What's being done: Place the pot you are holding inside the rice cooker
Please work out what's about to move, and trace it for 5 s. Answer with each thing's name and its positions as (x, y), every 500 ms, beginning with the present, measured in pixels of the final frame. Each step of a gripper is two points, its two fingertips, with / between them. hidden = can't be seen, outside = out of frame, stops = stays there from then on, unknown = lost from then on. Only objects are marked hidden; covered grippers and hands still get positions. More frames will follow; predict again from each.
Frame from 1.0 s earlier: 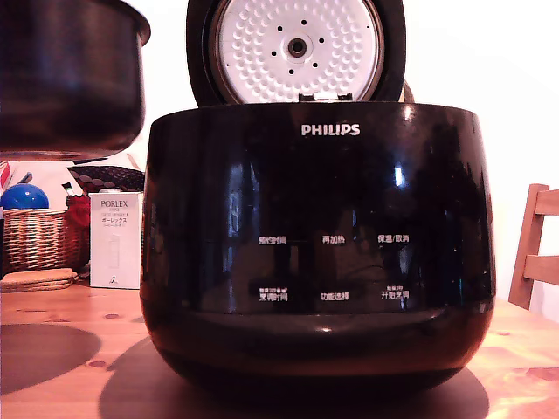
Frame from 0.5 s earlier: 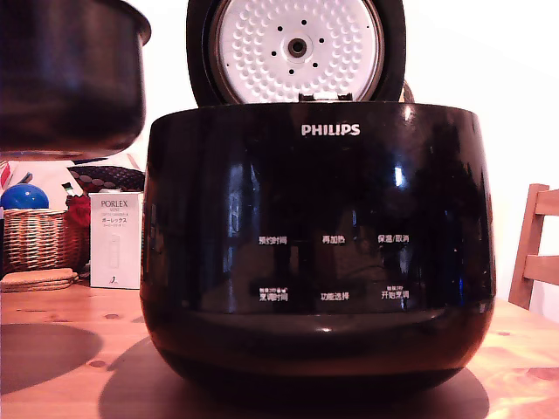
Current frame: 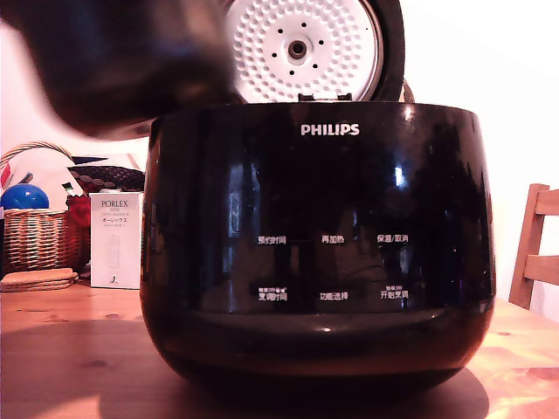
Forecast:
black inner pot: (118, 45) (238, 13) (291, 23) (315, 45) (302, 74) (306, 96) (307, 124) (310, 135) hidden hidden hidden
black robot gripper: outside outside outside outside (257, 67)/(266, 60) (262, 79)/(272, 73) (269, 104)/(279, 95) (285, 110)/(294, 100) (296, 76)/(303, 71) (295, 41)/(302, 37) outside

